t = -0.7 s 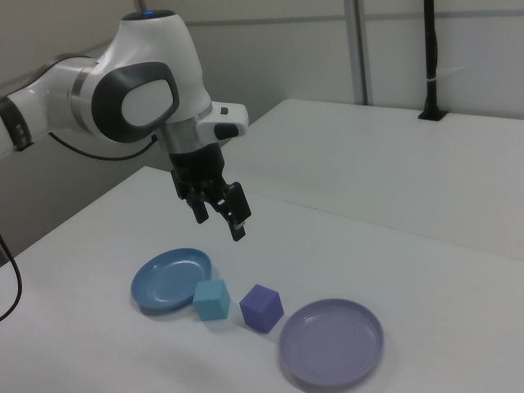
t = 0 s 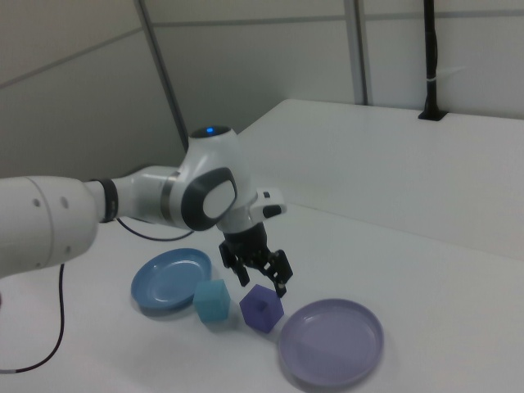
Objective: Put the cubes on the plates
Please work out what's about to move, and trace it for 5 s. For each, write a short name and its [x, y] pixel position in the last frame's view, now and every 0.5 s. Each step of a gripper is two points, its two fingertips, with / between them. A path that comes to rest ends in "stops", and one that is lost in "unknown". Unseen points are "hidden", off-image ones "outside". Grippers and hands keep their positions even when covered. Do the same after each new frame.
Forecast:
purple cube: [262, 309] [262, 309] [261, 309] [287, 317] [313, 324] [333, 329] stops
light blue cube: [211, 300] [211, 300] [211, 300] [211, 300] [211, 300] [211, 300] [211, 300] [211, 300] [200, 293] [182, 282] [164, 272]
gripper: [282, 294]/[248, 285] [279, 306]/[245, 299] [272, 316]/[248, 311] [285, 299]/[264, 294] [337, 331]/[314, 322] [340, 319]/[304, 303] [258, 281]/[223, 273] [229, 290]/[194, 288] [230, 296]/[200, 297] [220, 287]/[198, 286] [176, 266]/[159, 260]

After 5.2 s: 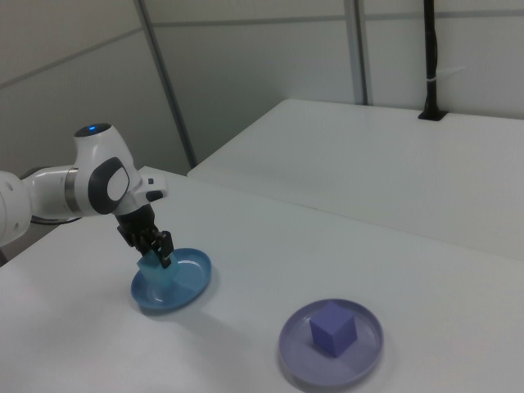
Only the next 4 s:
light blue cube: [157, 268] [164, 273] [170, 277] stops
gripper: [168, 267]/[152, 262] [175, 273]/[151, 265] [175, 244]/[152, 233] [213, 245]/[185, 228] [218, 256]/[191, 238] [228, 254]/[196, 239] [229, 254]/[195, 241] [229, 254]/[195, 241] [229, 250]/[196, 237]

